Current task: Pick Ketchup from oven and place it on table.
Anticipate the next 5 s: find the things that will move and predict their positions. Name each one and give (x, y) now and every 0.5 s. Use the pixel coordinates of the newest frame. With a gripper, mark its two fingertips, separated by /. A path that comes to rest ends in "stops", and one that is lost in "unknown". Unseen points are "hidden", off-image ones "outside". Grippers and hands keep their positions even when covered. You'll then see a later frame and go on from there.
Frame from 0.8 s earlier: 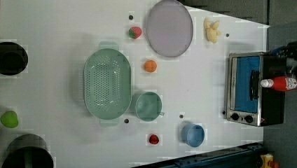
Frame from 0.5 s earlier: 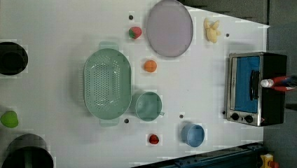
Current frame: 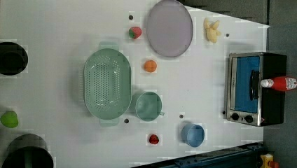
red ketchup bottle: (282, 84) (282, 84) (282, 84) (282, 84) (282, 84) (282, 83) (281, 82) (283, 77) (278, 60) (253, 62) (223, 74)
black robot gripper: outside outside outside (286, 72)/(288, 93) (284, 75)/(286, 94) (283, 75)/(284, 93) (284, 76)/(285, 90) (286, 69)/(288, 84) (279, 49)/(286, 68) (254, 49)/(262, 67) (224, 62)/(233, 77)

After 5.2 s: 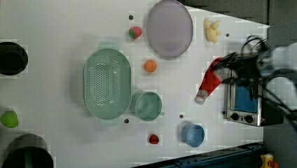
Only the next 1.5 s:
red ketchup bottle: (212, 79) (198, 87) (189, 95) (187, 94)
black robot gripper: (212, 68)/(221, 82) (198, 75)/(207, 89) (189, 82)/(199, 95) (220, 69)/(232, 87)

